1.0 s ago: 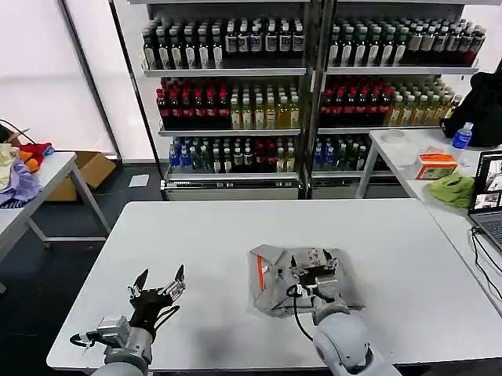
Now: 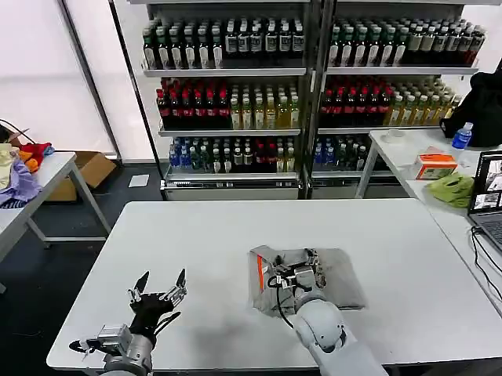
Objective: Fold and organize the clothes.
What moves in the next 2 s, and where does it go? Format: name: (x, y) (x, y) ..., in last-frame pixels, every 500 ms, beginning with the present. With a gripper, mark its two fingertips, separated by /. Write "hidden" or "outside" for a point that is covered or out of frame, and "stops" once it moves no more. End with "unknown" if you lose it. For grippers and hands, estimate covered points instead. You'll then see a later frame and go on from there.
robot's left gripper: (153, 271)/(184, 268) (150, 266)/(181, 263) (155, 261)/(185, 259) (150, 259)/(181, 257) (148, 259)/(179, 256)
robot's right gripper: (278, 254)/(302, 247) (300, 232)/(327, 227) (353, 244)/(385, 244) (365, 247)/(398, 249) (378, 249)/(413, 250)

